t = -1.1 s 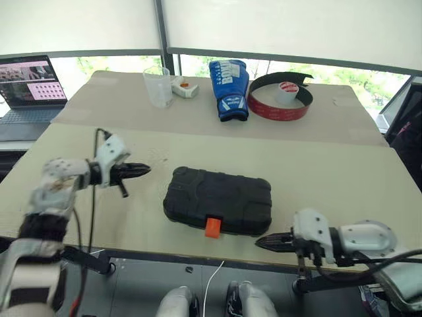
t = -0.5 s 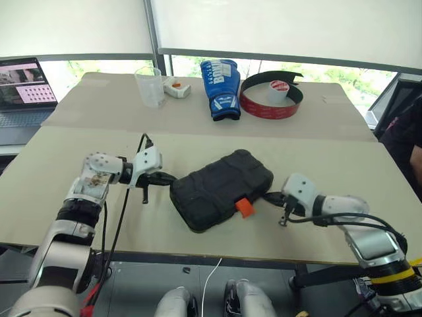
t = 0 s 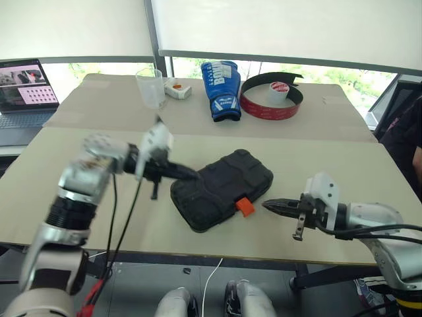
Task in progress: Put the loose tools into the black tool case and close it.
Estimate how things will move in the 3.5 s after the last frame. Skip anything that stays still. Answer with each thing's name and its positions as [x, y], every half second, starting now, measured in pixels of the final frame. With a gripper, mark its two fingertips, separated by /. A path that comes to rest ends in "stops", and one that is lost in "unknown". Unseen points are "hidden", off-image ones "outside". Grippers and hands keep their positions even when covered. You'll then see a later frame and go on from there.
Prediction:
left gripper: [200, 175]/[199, 178] [215, 199]/[214, 201] [217, 195]/[215, 198] [219, 193]/[217, 195] [219, 191]/[218, 193] [221, 190]/[220, 192] [210, 189]/[210, 196] [158, 185]/[161, 210]
right gripper: [262, 203]/[262, 205] [244, 211]/[243, 213] [243, 202]/[243, 205] [246, 211]/[246, 213] [247, 223]/[246, 225] [243, 207]/[242, 210] [249, 190]/[248, 196] [288, 189]/[285, 209]

